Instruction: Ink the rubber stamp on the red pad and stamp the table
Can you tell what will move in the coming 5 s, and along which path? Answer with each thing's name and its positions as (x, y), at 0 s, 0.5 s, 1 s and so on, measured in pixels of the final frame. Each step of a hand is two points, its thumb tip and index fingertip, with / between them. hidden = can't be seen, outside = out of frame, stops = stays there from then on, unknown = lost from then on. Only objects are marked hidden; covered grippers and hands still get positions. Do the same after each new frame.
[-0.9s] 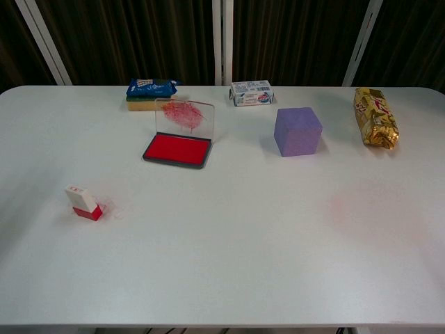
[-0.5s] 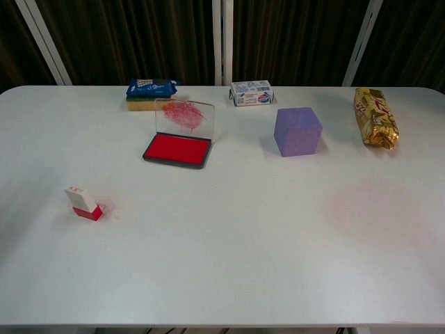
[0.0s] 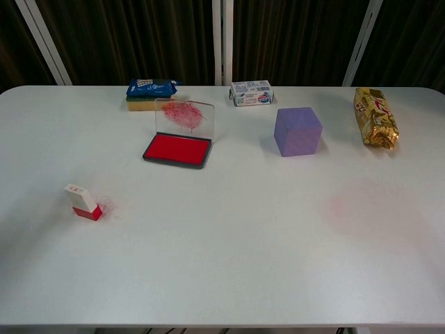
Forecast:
white and red rubber stamp: (84, 203) (84, 203) (84, 203) (84, 203) (84, 203) (85, 202) (94, 189) (132, 156) (159, 133) (169, 135) (173, 133)
left robot hand: outside (0, 182)/(37, 127) (54, 216)/(92, 171) (76, 210)/(98, 190) (76, 207)/(86, 194) (80, 205)/(85, 193) (91, 193)/(95, 180) (131, 159)/(134, 145) (160, 135)/(161, 121) (170, 136)/(171, 122) (174, 135)/(175, 120)

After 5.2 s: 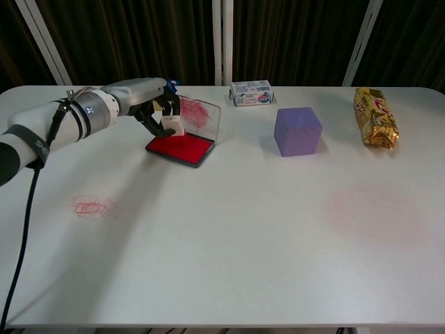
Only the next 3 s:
white and red rubber stamp: (174, 130) (137, 136) (76, 179) (70, 203) (73, 201) (79, 202) (79, 202)
left robot hand: (175, 131)/(176, 118) (136, 138)/(138, 124) (73, 183)/(76, 171) (67, 207)/(71, 196) (70, 204)/(73, 193) (70, 201)/(79, 192) (67, 199)/(87, 184)

